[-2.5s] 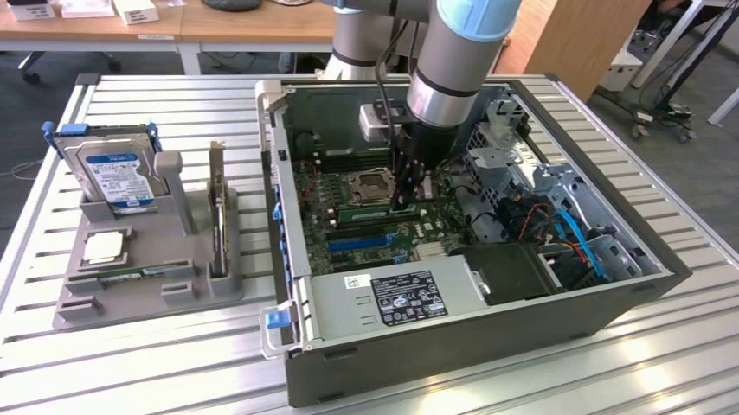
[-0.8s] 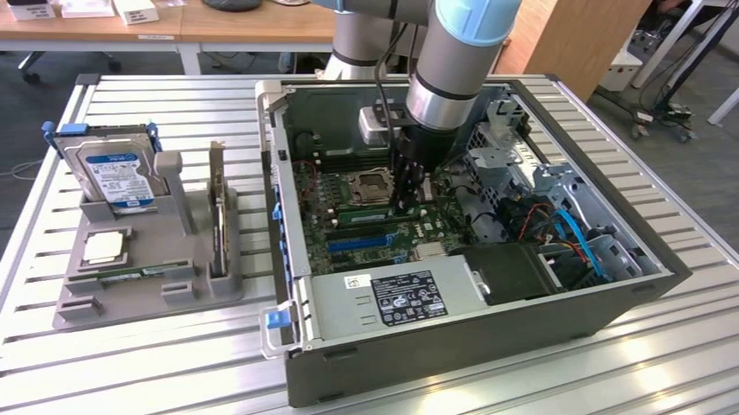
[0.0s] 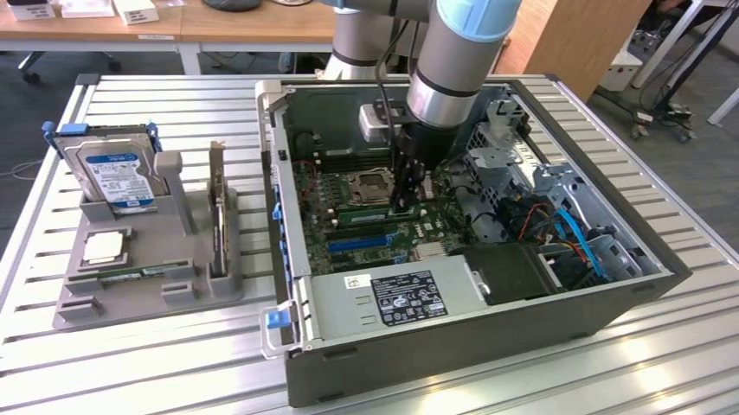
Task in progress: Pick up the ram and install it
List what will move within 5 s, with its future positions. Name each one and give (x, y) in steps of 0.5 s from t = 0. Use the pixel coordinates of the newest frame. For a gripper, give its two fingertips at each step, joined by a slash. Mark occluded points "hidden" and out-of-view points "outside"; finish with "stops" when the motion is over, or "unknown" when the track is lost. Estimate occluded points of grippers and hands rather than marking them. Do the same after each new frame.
gripper: (396, 204)/(399, 211) (398, 198)/(400, 205) (400, 190)/(403, 198) (402, 183)/(405, 190) (403, 180)/(406, 187) stops

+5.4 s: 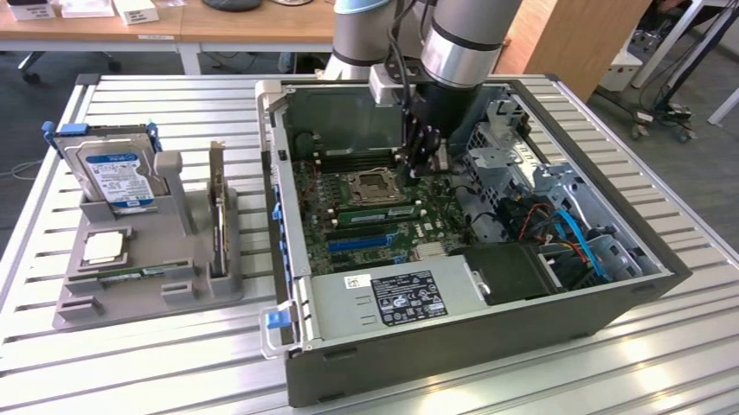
gripper: (408, 183)/(408, 183) (413, 183)/(413, 183) (417, 182)/(417, 182) (420, 182)/(420, 182) (423, 181)/(423, 181) (423, 181)/(423, 181) (423, 185)/(423, 185) (422, 188)/(422, 188) stops

